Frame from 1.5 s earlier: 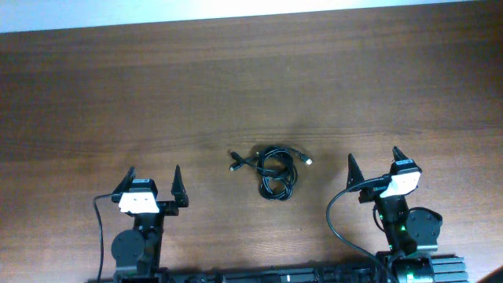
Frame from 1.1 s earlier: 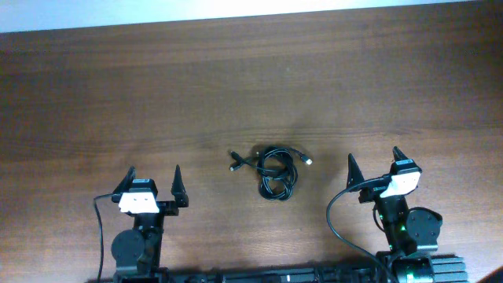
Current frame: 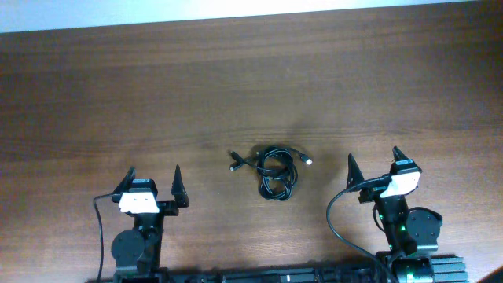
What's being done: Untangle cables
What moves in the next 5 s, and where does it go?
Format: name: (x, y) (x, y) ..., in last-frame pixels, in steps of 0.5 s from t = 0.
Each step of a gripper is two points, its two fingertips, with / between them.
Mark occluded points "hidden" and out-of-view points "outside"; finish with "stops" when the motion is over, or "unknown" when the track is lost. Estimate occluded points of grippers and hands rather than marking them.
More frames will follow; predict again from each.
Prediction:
robot's left gripper: (135, 167)/(177, 166) (135, 167)/(177, 166) (136, 166)/(178, 165) (136, 166)/(178, 165) (137, 167)/(178, 166) (143, 174)/(184, 175) (144, 164)/(185, 169) (157, 156)/(196, 167) (184, 145)/(220, 166) (188, 143)/(224, 164) (192, 141)/(227, 161)

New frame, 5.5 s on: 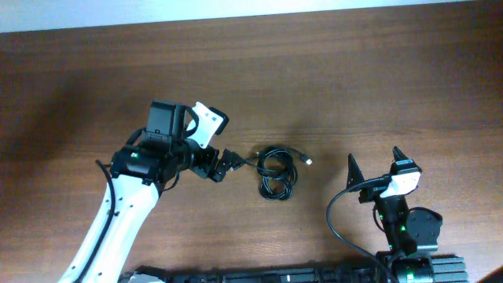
tangled black cable bundle: (274, 170) (274, 170) (274, 170) (274, 170) (274, 170) (275, 171) (276, 173) (292, 141) (313, 122) (328, 133) (332, 146)
robot's left gripper: (204, 140)/(236, 159) (232, 153)/(258, 177) (237, 165)/(267, 176) (259, 176)/(292, 183) (247, 179)/(282, 168) (244, 182)/(267, 169) (260, 170)/(260, 169) (276, 126)/(277, 126) (302, 106)/(302, 107) (319, 113)/(320, 114) (326, 126)/(326, 127)
robot's right gripper: (351, 155)/(392, 148) (351, 155)/(392, 148) (351, 155)/(392, 148) (351, 155)/(392, 148) (351, 155)/(392, 148) (351, 155)/(392, 148) (351, 155)/(392, 148) (351, 155)/(392, 148) (351, 152)/(392, 142) (343, 173)/(381, 147) (336, 187)/(371, 149)

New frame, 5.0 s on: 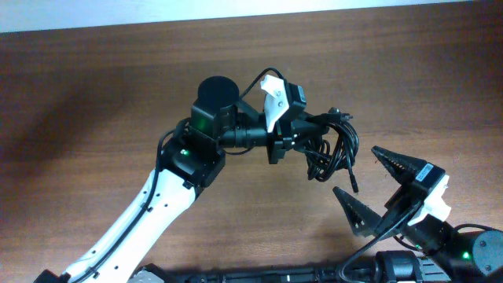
tangled black cable bundle: (332, 146) (313, 141) (327, 164) (337, 181) (336, 191) (341, 196) (350, 174) (371, 152) (378, 148) (371, 148) (356, 128)
robot's left gripper: (326, 126)/(326, 127) (304, 119)/(304, 120) (322, 138)/(322, 139) (336, 156)/(336, 157) (338, 162)/(338, 164) (346, 170)/(345, 174) (333, 122)/(346, 174) (307, 105)/(334, 150) (327, 133)/(335, 190) (345, 161)/(346, 194) (327, 131)/(327, 132)
robot's right gripper: (336, 187)/(371, 149) (345, 173)/(386, 145) (335, 193)/(363, 156) (329, 214)/(342, 187) (331, 214)/(333, 208) (331, 216)/(331, 215) (342, 186)/(342, 186) (366, 156)/(367, 156) (373, 152)/(373, 152) (366, 159)/(366, 159) (362, 160)/(362, 160)

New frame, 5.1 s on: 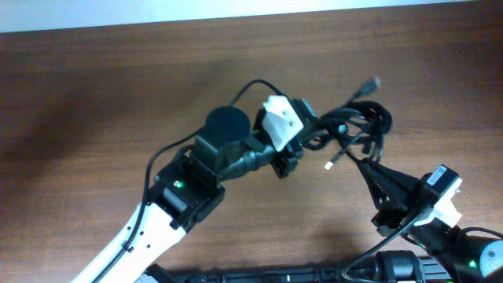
tangled black cable bundle: (354, 126) (335, 103) (349, 125) (371, 155) (377, 160) (368, 118) (370, 118) (388, 128) (400, 135) (379, 121) (342, 96)
robot's left gripper: (322, 126)/(322, 126) (297, 103)/(297, 103) (320, 130)/(320, 131) (343, 159)/(343, 160) (349, 170)/(349, 171) (337, 127)/(338, 128) (340, 128)/(340, 129) (351, 140)/(351, 141) (362, 156)/(362, 157) (338, 112)/(338, 113) (303, 88)/(304, 89)
robot's right gripper: (361, 161)/(361, 160) (346, 178)/(371, 150) (344, 181)/(370, 150) (345, 185)/(361, 162) (354, 173)/(354, 173) (342, 193)/(350, 177) (350, 174)/(372, 150) (364, 160)/(374, 150) (376, 150)/(379, 147) (369, 154)/(369, 154) (358, 164)/(358, 164)

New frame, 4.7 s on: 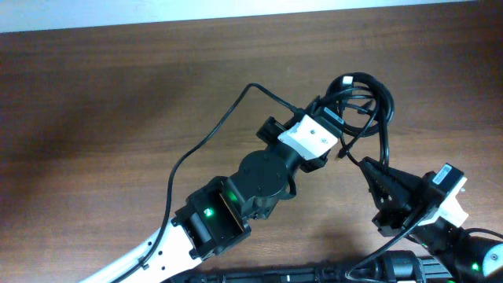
tangled black cable bundle: (361, 109) (326, 85) (330, 96) (330, 100) (313, 114) (309, 156) (318, 175) (325, 169) (332, 163) (337, 167) (343, 175)
robot's left gripper: (319, 99)/(320, 99) (278, 75)/(279, 75) (289, 89)/(289, 90) (300, 92)/(301, 92) (287, 105)/(287, 106) (291, 133)/(291, 134) (306, 147)/(306, 148) (315, 153)/(315, 154) (315, 139)/(315, 140) (318, 140)/(318, 140) (319, 147)/(318, 147)
robot's right gripper: (362, 160)/(362, 160) (341, 186)/(370, 149) (360, 155)/(402, 134) (354, 161)/(393, 138) (356, 158)/(388, 140) (361, 165)/(388, 139) (354, 176)/(375, 147) (350, 179)/(370, 150) (348, 157)/(359, 145) (349, 158)/(362, 149) (384, 138)/(409, 135)

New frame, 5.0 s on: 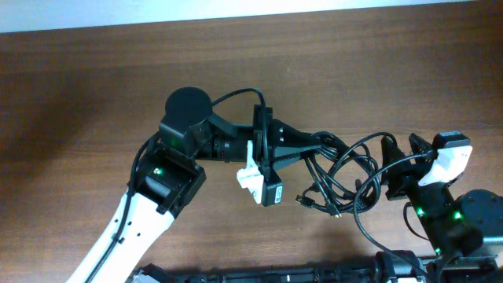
tangled black cable bundle: (343, 175) (322, 175) (304, 176) (304, 182) (303, 187) (305, 186) (299, 175) (298, 189) (314, 186) (330, 184) (345, 174)
robot's left gripper: (319, 147)/(318, 147) (306, 144)/(306, 145) (280, 144)/(280, 145) (280, 149)/(279, 150) (286, 158)/(286, 159) (287, 152)/(287, 153) (280, 143)/(280, 144) (283, 156)/(283, 157) (299, 164)/(298, 165) (296, 176)/(296, 177) (292, 172)/(292, 173)
robot's right gripper: (384, 138)/(409, 135) (348, 166)/(389, 138) (338, 183)/(372, 147) (335, 189)/(366, 150) (334, 191)/(364, 151) (334, 191)/(364, 151) (334, 191)/(364, 151) (334, 191)/(364, 151) (334, 191)/(364, 151) (372, 154)/(421, 144) (440, 141)/(500, 158)

